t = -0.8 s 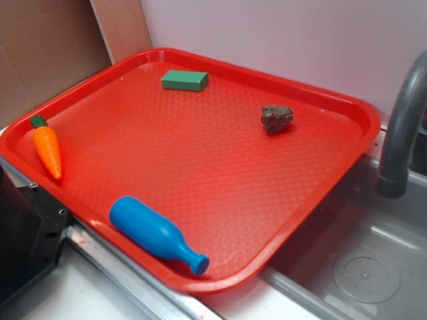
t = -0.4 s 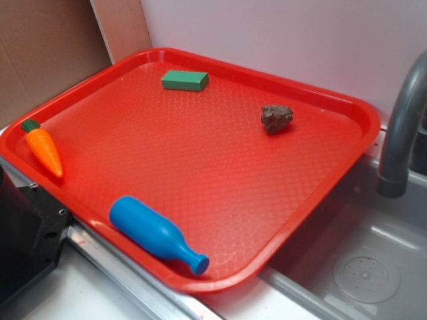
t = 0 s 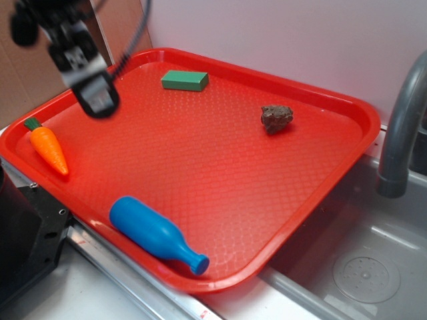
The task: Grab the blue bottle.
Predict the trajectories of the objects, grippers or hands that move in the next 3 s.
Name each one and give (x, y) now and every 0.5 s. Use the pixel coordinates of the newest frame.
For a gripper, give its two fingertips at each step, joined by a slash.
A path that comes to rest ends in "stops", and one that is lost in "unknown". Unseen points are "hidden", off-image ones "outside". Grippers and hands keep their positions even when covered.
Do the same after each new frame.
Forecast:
blue bottle: (155, 233) (155, 233) (155, 233) (164, 233) (179, 223) (196, 219) (176, 200)
robot's right gripper: (95, 69)/(108, 97) (153, 159)/(126, 204) (153, 185)/(119, 230) (171, 210)/(138, 254) (184, 198)/(154, 241) (215, 215)/(180, 258) (190, 215)/(165, 251)

